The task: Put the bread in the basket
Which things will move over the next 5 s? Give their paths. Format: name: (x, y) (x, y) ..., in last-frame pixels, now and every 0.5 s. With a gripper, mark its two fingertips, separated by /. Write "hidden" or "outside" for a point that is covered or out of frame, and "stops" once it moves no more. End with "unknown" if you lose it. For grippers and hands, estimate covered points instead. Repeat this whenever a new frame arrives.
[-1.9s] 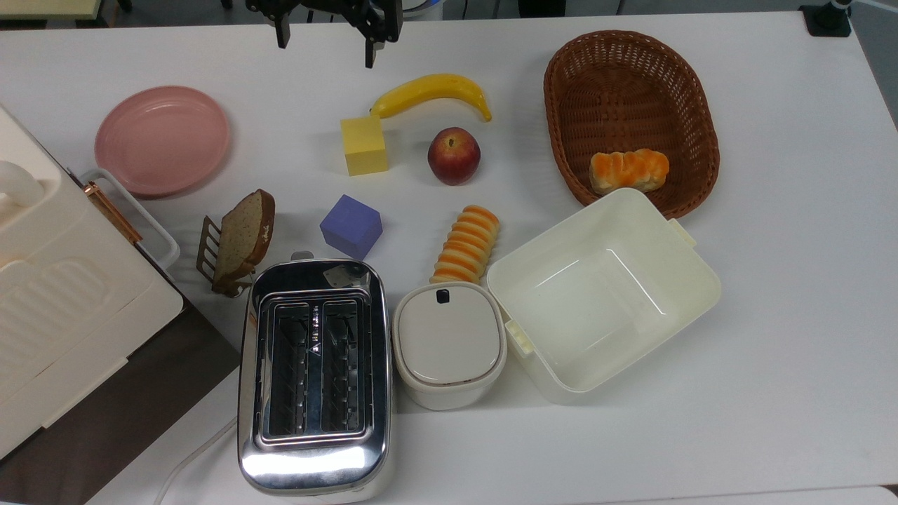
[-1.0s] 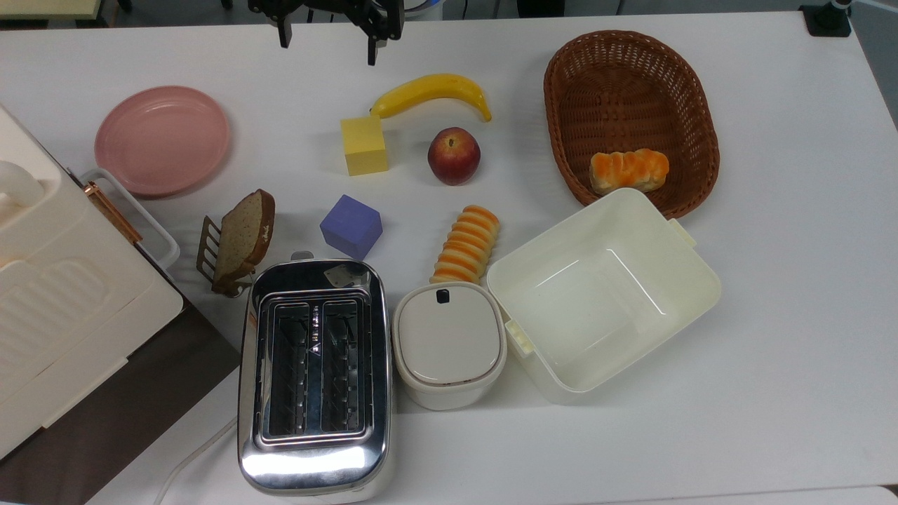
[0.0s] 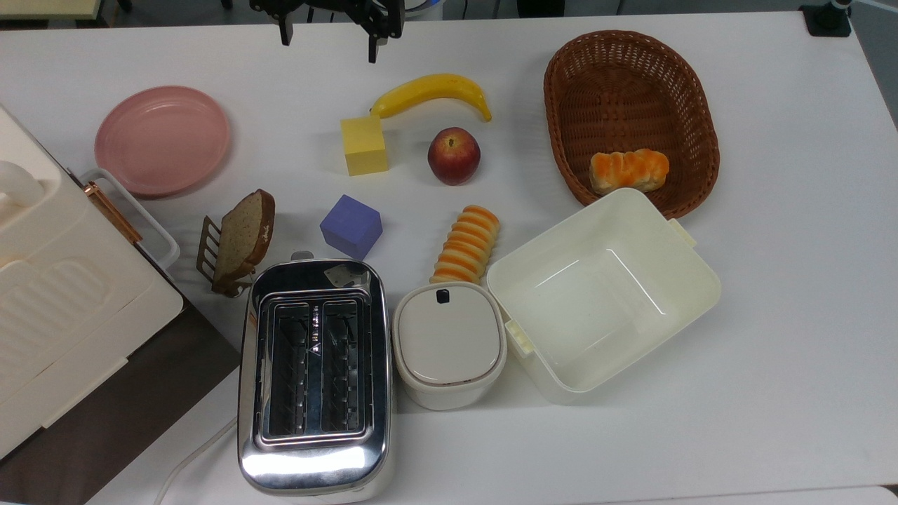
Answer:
gripper: (293, 42)/(370, 57) (293, 42)/(370, 57) (331, 68)/(406, 78) (369, 114)/(439, 126) (402, 154)/(468, 169) (418, 189)/(480, 203) (423, 210)/(484, 224) (432, 221)/(492, 233) (452, 227)/(511, 238) (444, 231)/(503, 242) (439, 244)/(481, 252)

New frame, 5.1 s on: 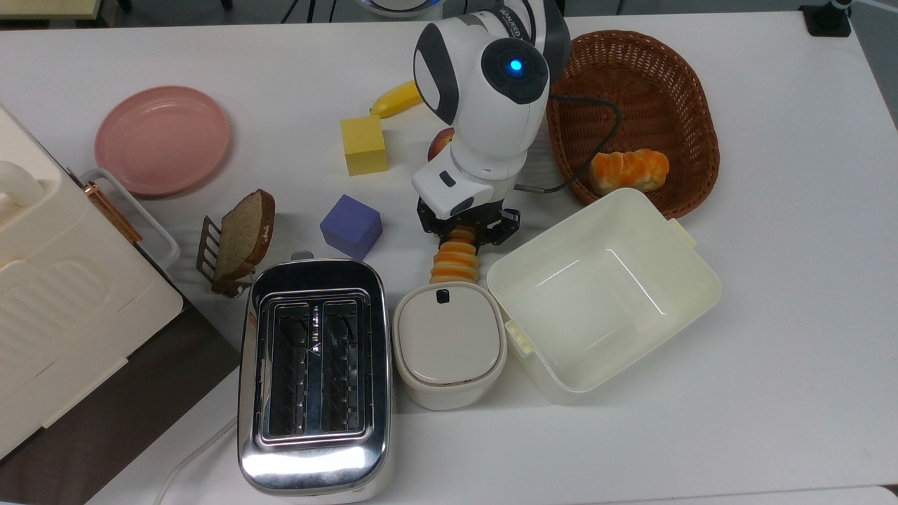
long striped bread roll: (457, 254) (449, 254) (428, 205) (468, 157) (542, 109) (609, 82) (621, 79) (627, 75) (580, 92) stops
gripper: (444, 248)/(476, 254) (450, 251)/(459, 253) (414, 180)/(424, 183) (461, 126)/(472, 129) (528, 74)/(539, 74) (598, 63)/(605, 62) (608, 64)/(615, 63) (609, 62)/(626, 59) (592, 63)/(640, 56) (563, 74)/(619, 73) (346, 71)/(417, 98)

